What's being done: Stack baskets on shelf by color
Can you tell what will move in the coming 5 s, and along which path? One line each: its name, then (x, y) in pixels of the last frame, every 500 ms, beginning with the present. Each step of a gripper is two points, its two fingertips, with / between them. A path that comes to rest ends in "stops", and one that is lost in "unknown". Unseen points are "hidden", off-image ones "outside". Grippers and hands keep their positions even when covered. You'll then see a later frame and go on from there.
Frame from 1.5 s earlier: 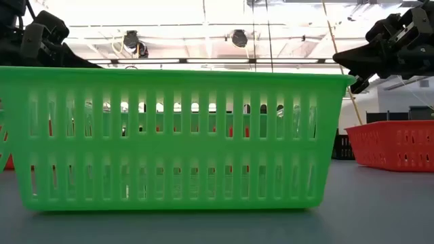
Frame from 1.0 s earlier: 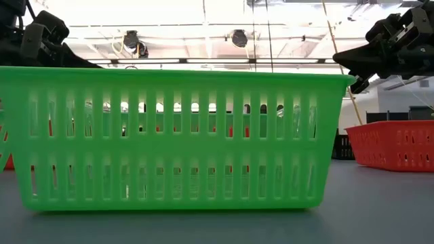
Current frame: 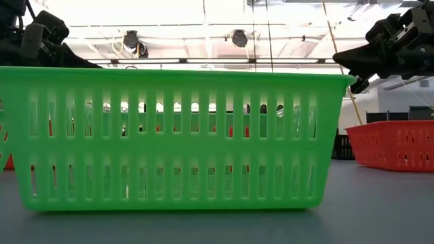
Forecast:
robot's left gripper: (109, 74)/(108, 73) (109, 74)/(108, 73) (111, 71)/(111, 70) (113, 55)/(112, 53) (114, 58)/(114, 57) (115, 45)/(114, 43) (113, 17)/(113, 15) (123, 29)/(123, 28) (144, 39)/(145, 39) (168, 52)/(169, 51) (180, 61)/(181, 61)
robot's right gripper: (335, 65)/(335, 65) (335, 58)/(335, 58) (336, 43)/(336, 43) (334, 19)/(334, 19) (314, 31)/(314, 31) (296, 49)/(298, 50) (298, 58)/(301, 60) (324, 80)/(327, 83) (323, 112)/(326, 115) (307, 79)/(305, 95) (271, 95)/(270, 104)

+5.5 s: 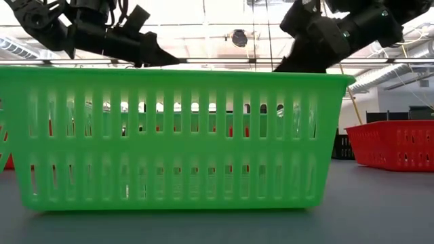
black plastic basket: (346, 146) (346, 146) (346, 146) (346, 146) (346, 146) (346, 146) (348, 145) (351, 144) (338, 113) (313, 64) hidden
robot's left gripper: (179, 61)/(180, 61) (179, 65)/(180, 64) (185, 31)/(186, 31) (180, 47)/(181, 47) (181, 72)/(182, 72) (182, 67)/(183, 67) (187, 34)/(189, 33) (209, 41)/(210, 41) (203, 38)/(205, 38) (197, 27)/(198, 27) (194, 37)/(196, 37)
robot's right gripper: (263, 84)/(259, 90) (267, 109)/(269, 107) (262, 70)/(266, 69) (292, 101)/(296, 99) (354, 123)/(363, 121) (346, 137)/(349, 131) (346, 144)/(347, 142) (351, 141)/(352, 141) (355, 115)/(355, 115) (299, 49)/(299, 49) (256, 94)/(256, 94)

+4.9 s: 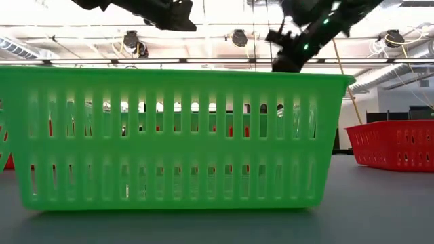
red plastic basket: (395, 146) (395, 146) (395, 146) (395, 146) (395, 146) (395, 146) (395, 146) (395, 146) (395, 146) (391, 146) (385, 122)
robot's left gripper: (196, 29)/(197, 29) (191, 45)/(193, 45) (194, 44)/(195, 44) (193, 44)/(195, 45) (189, 48)/(190, 49) (181, 57)/(182, 58) (181, 58)/(182, 59) (186, 49)/(187, 50) (190, 39)/(190, 40) (190, 39)/(191, 40) (191, 36)/(192, 37)
robot's right gripper: (259, 87)/(259, 87) (264, 112)/(264, 112) (275, 121)/(274, 120) (270, 123)/(269, 121) (268, 81)/(268, 79) (347, 86)/(341, 83) outside outside outside outside outside

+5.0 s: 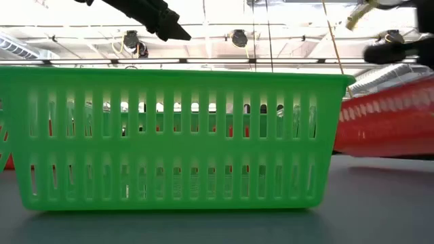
red plastic basket: (385, 122) (376, 99) (273, 67) (227, 89) (227, 116) hidden hidden hidden hidden hidden hidden
robot's left gripper: (191, 36)/(192, 37) (170, 33)/(172, 34) (146, 27)/(148, 29) (144, 37)/(146, 38) (139, 43)/(141, 45) (139, 43)/(141, 45) (139, 43)/(141, 45) (139, 43)/(141, 45) (168, 48)/(169, 48) (205, 21)/(205, 20) (212, 24)/(213, 24)
robot's right gripper: outside (403, 87)/(403, 87) (289, 46)/(289, 46) (208, 87)/(208, 87) (225, 112)/(225, 112) (228, 122)/(228, 122) (235, 124)/(236, 122) (231, 102)/(232, 102) (232, 55)/(231, 57) (240, 0)/(237, 5) (271, 72)/(272, 74)

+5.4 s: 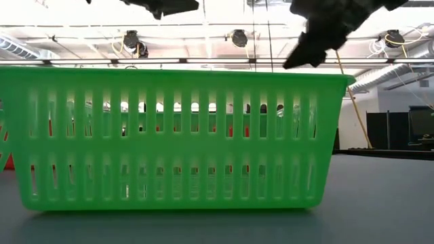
green plastic basket: hidden hidden hidden hidden hidden hidden hidden hidden (429, 125) (429, 133) (429, 142)
robot's left gripper: (197, 6)/(198, 5) outside outside (193, 10)/(194, 10) (192, 11)/(192, 10) (179, 27)/(180, 26) (169, 31)/(170, 31) (159, 32)/(159, 31) (160, 33)/(161, 33) (159, 35)/(160, 35) (156, 41)/(157, 41)
robot's right gripper: (287, 62)/(286, 65) (338, 66)/(337, 69) (405, 45)/(410, 53) (421, 44)/(433, 54) outside outside outside outside outside outside (411, 118)/outside

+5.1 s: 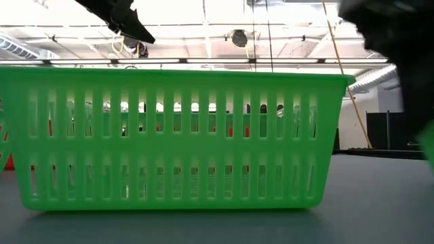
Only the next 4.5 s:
green plastic basket: (429, 144) (418, 130) (357, 78) (285, 63) (233, 95) (191, 122) hidden hidden hidden hidden
robot's left gripper: (156, 42)/(156, 42) (150, 51)/(150, 51) (140, 69)/(140, 68) (135, 83)/(136, 83) (117, 103)/(117, 103) (115, 104)/(116, 104) (115, 104)/(116, 104) (114, 104)/(115, 104) (106, 109)/(106, 109) (160, 45)/(159, 44)
robot's right gripper: (425, 136)/outside outside (355, 78)/(355, 78) (201, 45)/(201, 45) (172, 87)/(172, 87) (163, 112)/(163, 112) (169, 118)/(169, 117) (171, 116)/(173, 116) (198, 85)/(200, 87) (203, 20)/(204, 24)

